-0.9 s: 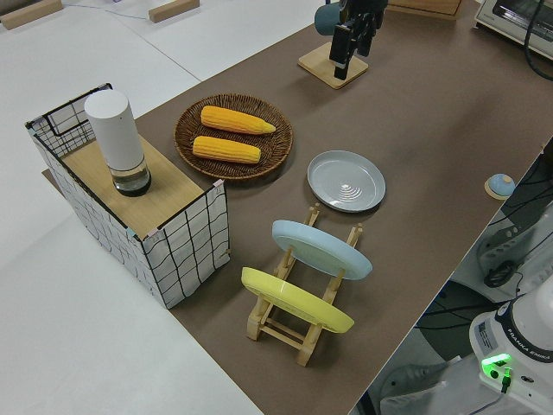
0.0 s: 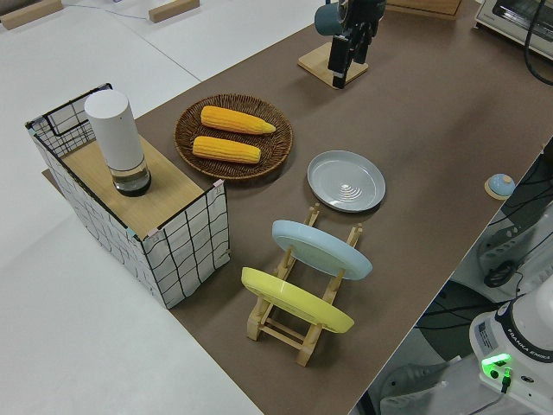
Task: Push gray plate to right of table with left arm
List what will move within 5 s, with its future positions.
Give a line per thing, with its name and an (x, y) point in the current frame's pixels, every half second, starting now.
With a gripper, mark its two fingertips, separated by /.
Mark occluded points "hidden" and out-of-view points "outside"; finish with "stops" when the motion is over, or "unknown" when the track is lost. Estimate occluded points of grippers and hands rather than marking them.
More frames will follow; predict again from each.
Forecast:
gray plate: (347, 181) (347, 181) (347, 181) (347, 181) (347, 181) (347, 181) (341, 176) (335, 172) (334, 165) (339, 158) (358, 142)
black robot gripper: (338, 86)/(359, 63) (328, 112)/(343, 96) (318, 138)/(327, 129) (309, 163)/(312, 160) (304, 184)/(307, 181) (298, 204)/(302, 202) (302, 201)/(306, 199) (306, 197)/(310, 194) (312, 191)/(315, 188) (318, 185)/(321, 182) (342, 166)/(345, 164)

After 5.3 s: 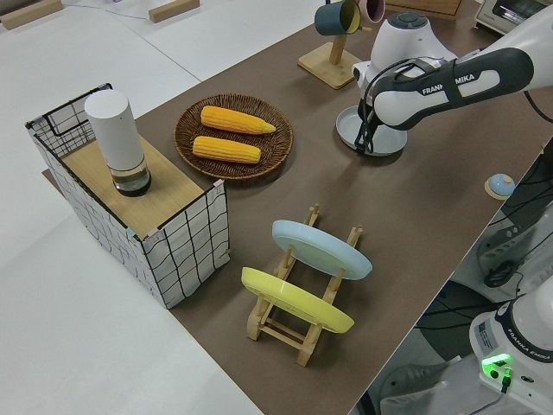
gray plate: (372, 131) (392, 117) (404, 105) (416, 95) (425, 92) (434, 90) (439, 88) stops
black robot gripper: (359, 153)/(362, 151) (381, 139)/(385, 138) (397, 127)/(400, 126) (412, 117)/(415, 115) (420, 116)/(423, 115) (427, 116)/(431, 114) (431, 110)/(434, 108) (428, 94)/(431, 92) (413, 82)/(416, 81) (376, 66)/(388, 55) (339, 50)/(360, 29)

